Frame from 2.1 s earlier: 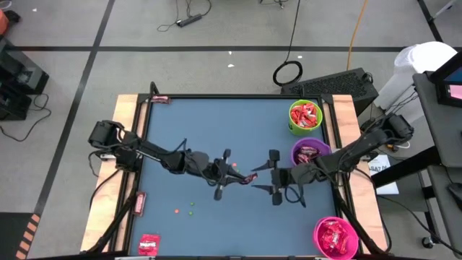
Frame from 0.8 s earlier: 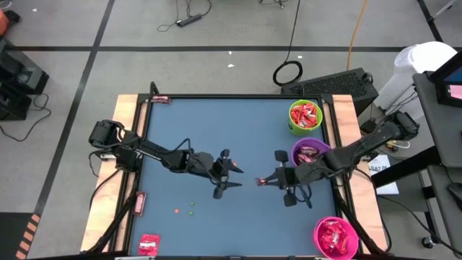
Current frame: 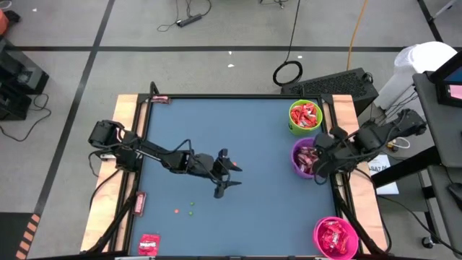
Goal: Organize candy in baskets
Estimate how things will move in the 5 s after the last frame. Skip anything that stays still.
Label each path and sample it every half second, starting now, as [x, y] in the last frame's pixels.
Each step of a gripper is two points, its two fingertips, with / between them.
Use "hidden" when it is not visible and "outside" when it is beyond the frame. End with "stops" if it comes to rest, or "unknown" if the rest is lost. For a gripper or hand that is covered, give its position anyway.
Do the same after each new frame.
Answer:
robot's left gripper: [242, 171]/[241, 183] [238, 159]/[240, 171] [203, 131]/[210, 140] [181, 116]/[188, 124] [165, 108]/[171, 116] [160, 99]/[166, 107] [164, 103]/[168, 108] [169, 106]/[170, 107] [168, 100]/[171, 104] [161, 98]/[167, 106] [169, 101]/[169, 102]
robot's right gripper: [315, 153]/[315, 152] [305, 160]/[309, 150] [266, 168]/[267, 154] [251, 150]/[254, 138] [250, 142]/[253, 131] stops

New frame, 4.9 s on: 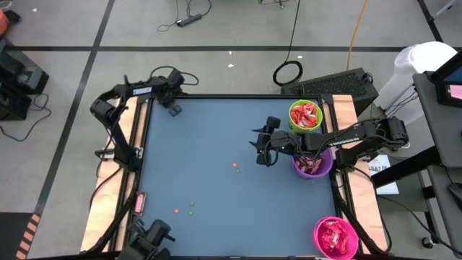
brown wrapped chocolate bar: hidden hidden [239, 142] [242, 143] [244, 142] [269, 143] [292, 152] [302, 156] hidden hidden hidden
robot's left gripper: [166, 102]/[166, 103] [204, 109]/[204, 109] [234, 142]/[234, 142] [241, 145]/[241, 145] [241, 141]/[241, 147] [232, 148]/[232, 159] [234, 151]/[233, 162] [234, 150]/[234, 161] [219, 163]/[220, 173] [188, 194]/[192, 203] [149, 206]/[158, 212]
robot's right gripper: [250, 141]/[252, 131] [246, 144]/[249, 134] [240, 146]/[244, 132] [239, 146]/[241, 136] [240, 142]/[241, 139] [264, 148]/[265, 144] [307, 159]/[309, 155] [305, 162]/[309, 151] [276, 161]/[275, 148] [265, 160]/[264, 147] [262, 162]/[262, 149]

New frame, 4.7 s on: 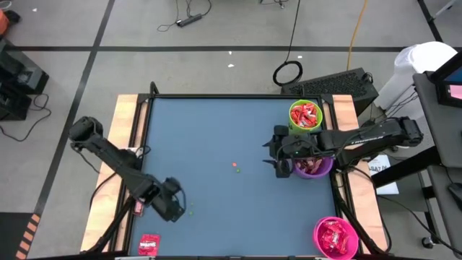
brown wrapped chocolate bar: [139, 204] [139, 204] [139, 204] hidden [215, 192] [222, 189] [233, 184] [252, 175] [273, 165] [293, 154] [301, 151]
robot's left gripper: [169, 202]/[176, 209] [141, 203]/[149, 209] [135, 196]/[142, 202] [149, 203]/[150, 205] [199, 196]/[200, 199] [230, 191]/[230, 194] [236, 184]/[237, 187] [239, 184]/[239, 188] [236, 189]/[235, 200] [229, 188]/[229, 200] [231, 182]/[232, 193]
robot's right gripper: [263, 160]/[263, 147] [262, 162]/[262, 149] [262, 162]/[262, 149] [262, 162]/[262, 150] [256, 173]/[255, 160] [238, 189]/[234, 173] [237, 194]/[232, 182] [235, 190]/[234, 187] [253, 186]/[251, 183] [286, 162]/[287, 158] [311, 151]/[314, 146]

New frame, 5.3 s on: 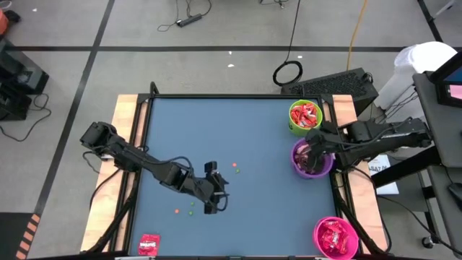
red candy packet: [149, 245] [149, 245] [149, 245] hidden hidden [172, 231] [189, 218] [216, 193] [234, 172] [236, 167] [238, 166]
robot's left gripper: [229, 183]/[229, 194] [209, 207]/[208, 218] [167, 233]/[170, 242] [146, 238]/[150, 248] [151, 237]/[153, 244] [157, 237]/[157, 237] [188, 221]/[188, 221] [216, 188]/[216, 188] [235, 171]/[235, 171] [236, 165]/[236, 165] [237, 164]/[238, 166]
robot's right gripper: [307, 154]/[312, 143] [276, 158]/[276, 143] [263, 164]/[263, 148] [263, 167]/[262, 152] [263, 167]/[262, 152] [264, 167]/[263, 152] [264, 168]/[264, 153] [258, 178]/[256, 164] [248, 181]/[247, 167] [240, 173]/[241, 160] [238, 166]/[238, 163]

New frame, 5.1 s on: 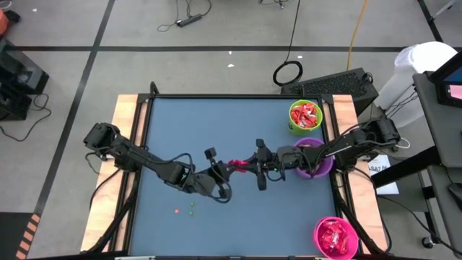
red candy packet: [238, 166] [252, 168] [291, 197] [321, 224] [330, 232] [331, 235] stops
robot's left gripper: [237, 164]/[238, 166] [233, 185]/[233, 194] [232, 185]/[233, 194] [233, 184]/[234, 193] [234, 186]/[235, 194] [236, 182]/[236, 191] [238, 180]/[237, 188] [233, 159]/[232, 167] [210, 150]/[210, 158] [192, 141]/[193, 148] [187, 140]/[188, 147]
robot's right gripper: [238, 165]/[238, 164] [250, 169]/[250, 168] [295, 196]/[295, 195] [329, 228]/[329, 227] [336, 241]/[338, 235] [317, 218]/[317, 208] [292, 178]/[292, 170] [281, 157]/[281, 157] [283, 156]/[283, 155] [286, 152]/[286, 152] [286, 153]/[286, 153]

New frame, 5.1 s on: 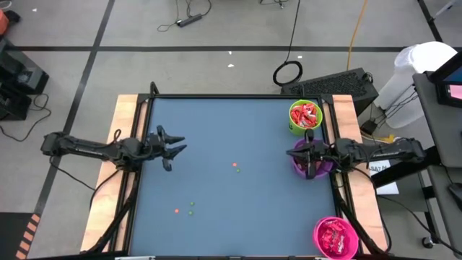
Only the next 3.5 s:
robot's left gripper: [186, 139]/[187, 146] [182, 139]/[184, 146] [181, 148]/[181, 155] stops

